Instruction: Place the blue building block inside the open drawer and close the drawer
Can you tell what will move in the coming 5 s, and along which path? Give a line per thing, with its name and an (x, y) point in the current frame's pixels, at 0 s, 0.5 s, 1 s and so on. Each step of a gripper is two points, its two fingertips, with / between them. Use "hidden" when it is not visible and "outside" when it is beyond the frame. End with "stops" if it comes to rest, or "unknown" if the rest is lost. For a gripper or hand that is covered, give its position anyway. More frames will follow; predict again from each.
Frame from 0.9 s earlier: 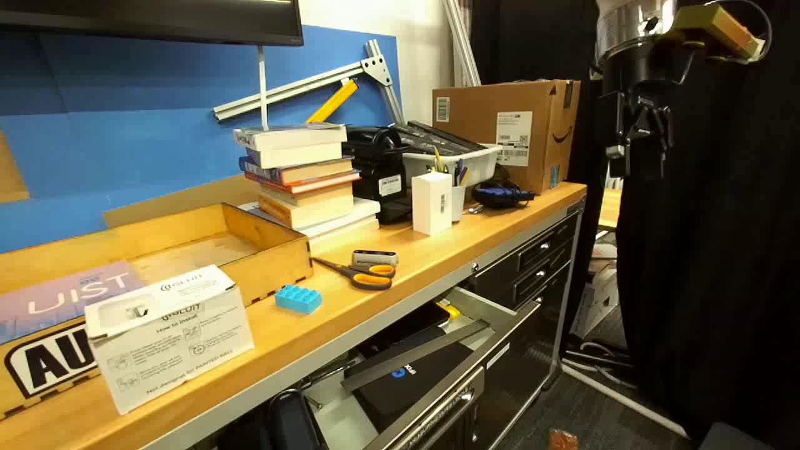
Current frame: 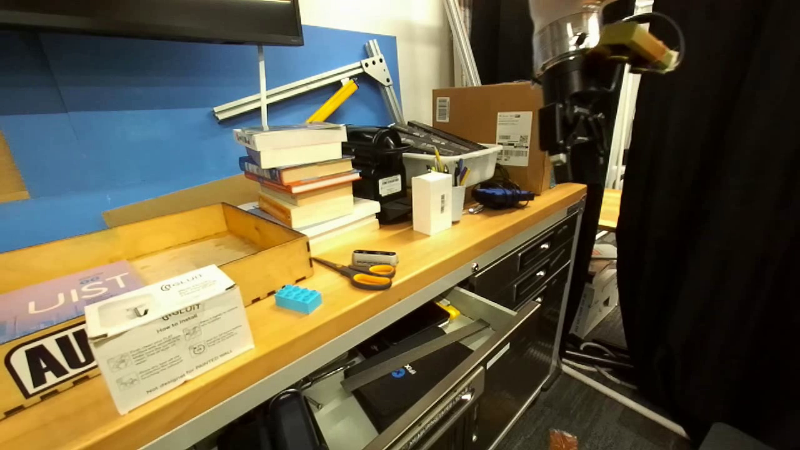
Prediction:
blue building block: (298, 299) (298, 299) (298, 299) (298, 298) (299, 298) (320, 293) (379, 281) (413, 288) (424, 316) (439, 331) (439, 331)
gripper: (595, 183)/(567, 185) (467, 213)/(441, 223) (396, 235)/(363, 250) (343, 259)/(308, 286) (309, 275)/(273, 307) (310, 290)/(294, 304) (392, 274)/(383, 284) (413, 289)/(404, 299) (417, 303)/(402, 316) (444, 267)/(415, 288) (520, 300)/(495, 318)

